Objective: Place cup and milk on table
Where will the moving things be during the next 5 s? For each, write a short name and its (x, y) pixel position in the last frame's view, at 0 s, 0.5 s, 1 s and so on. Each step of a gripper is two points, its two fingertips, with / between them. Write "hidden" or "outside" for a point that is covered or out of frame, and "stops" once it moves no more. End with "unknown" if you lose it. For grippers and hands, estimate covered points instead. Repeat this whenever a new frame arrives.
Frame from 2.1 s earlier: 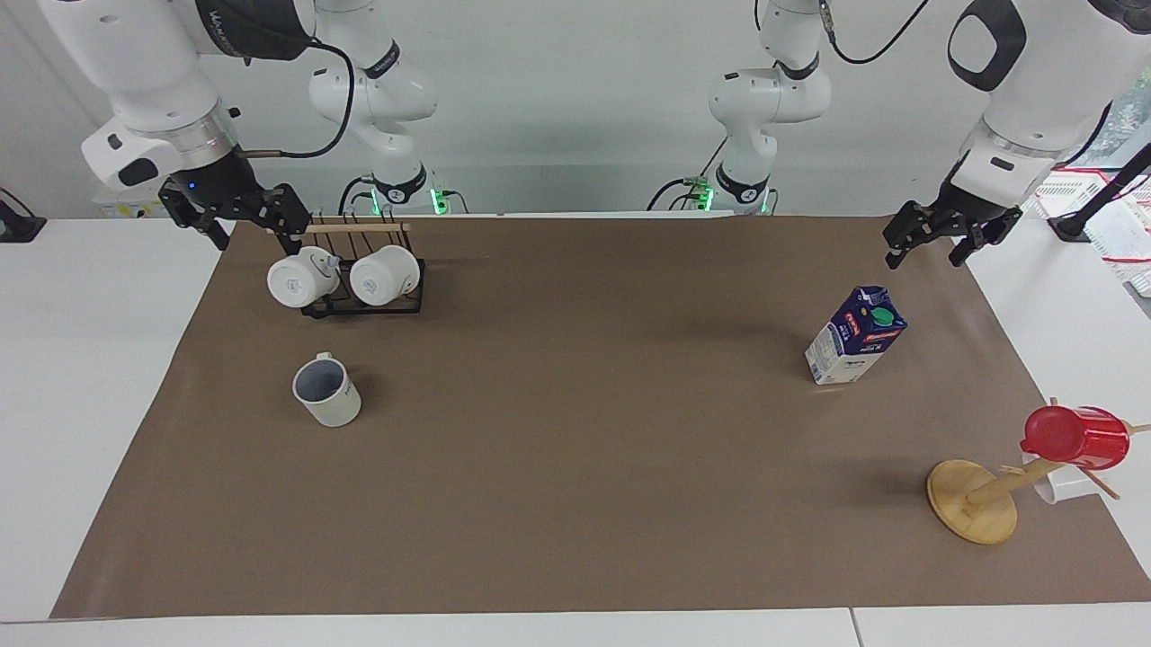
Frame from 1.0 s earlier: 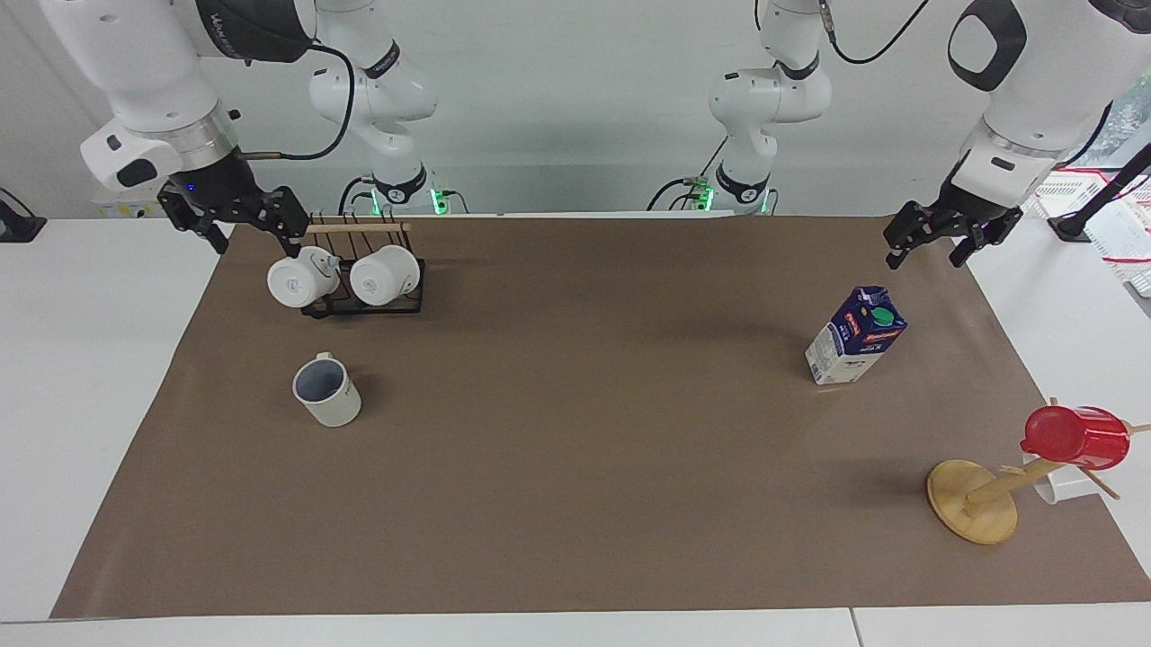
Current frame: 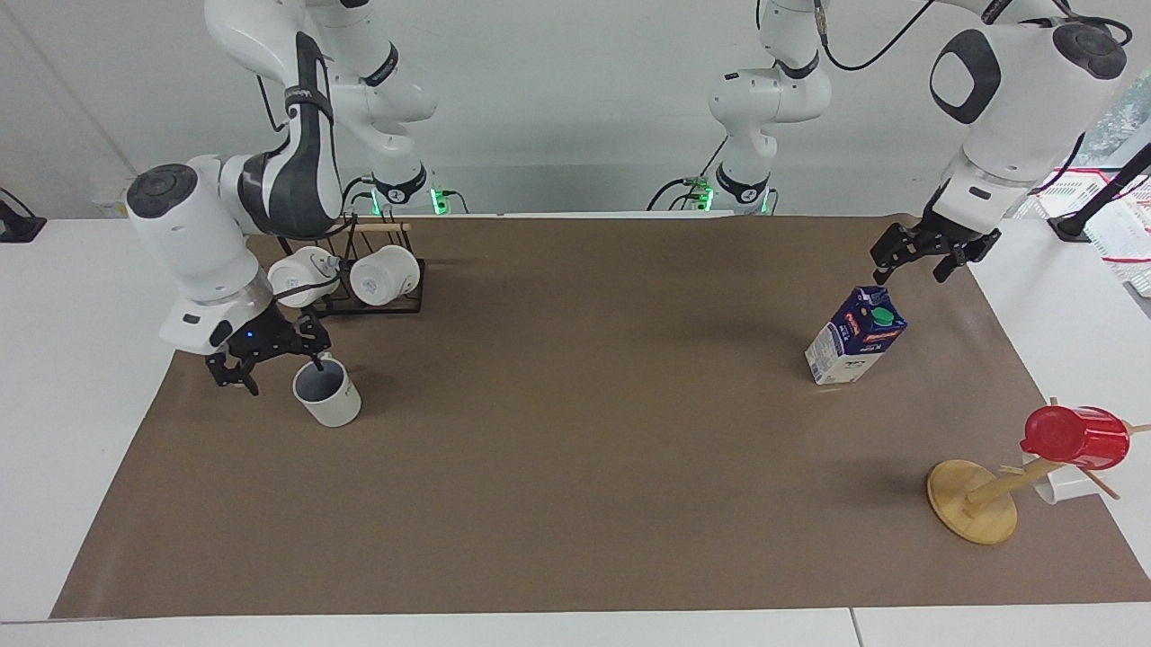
white mug with grey interior: (327, 390) (327, 390) (328, 389) (344, 378) (450, 363) (515, 363) stops
blue and white milk carton: (856, 336) (856, 336) (856, 336) (856, 336) (856, 336) (856, 336) (858, 339) (872, 333) (809, 342) (691, 365) (612, 368)
robot's left gripper: (882, 281)/(938, 278) (872, 293)/(926, 289) (858, 312)/(909, 309) (852, 314)/(903, 310) (853, 315)/(904, 311) (855, 321)/(903, 316) (865, 327)/(889, 324) (900, 301)/(925, 299) (828, 317)/(855, 313) (681, 347)/(706, 341) (592, 345)/(616, 340)
robot's right gripper: (258, 391)/(318, 369) (261, 412)/(316, 388) (289, 412)/(312, 402) (307, 396)/(310, 395) (426, 371)/(428, 370) (491, 370)/(493, 369) (498, 374)/(500, 373) (497, 372)/(499, 372) (485, 374)/(509, 367) (417, 339)/(475, 332) (283, 285)/(346, 291)

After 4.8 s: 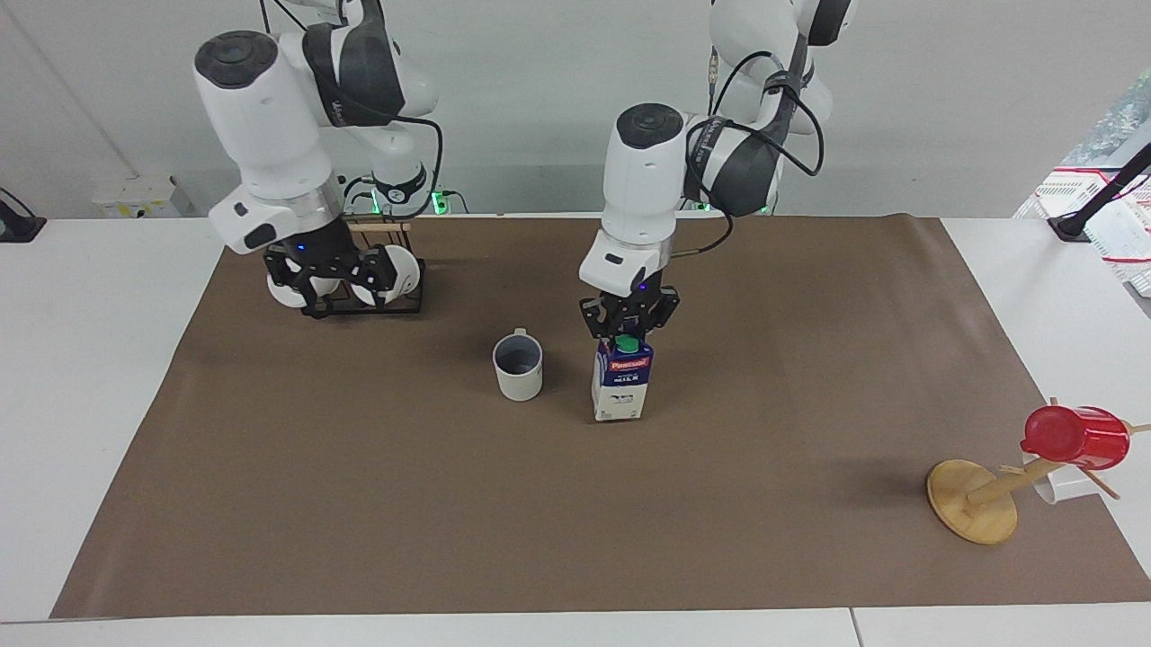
blue and white milk carton: (622, 372) (591, 361) stops
robot's left gripper: (616, 352)/(641, 347) (574, 336)/(599, 331) (570, 335)/(595, 331) (569, 334)/(593, 330) (560, 334)/(607, 325) (603, 303)/(659, 291) (723, 303)/(780, 295) (833, 281)/(893, 275) (885, 252)/(946, 247) (902, 244)/(961, 240) (902, 241)/(961, 237)
robot's right gripper: (318, 303)/(381, 305) (236, 260)/(300, 268) (209, 233)/(274, 241) (214, 235)/(280, 244) (219, 236)/(285, 243) (228, 236)/(295, 243) stops

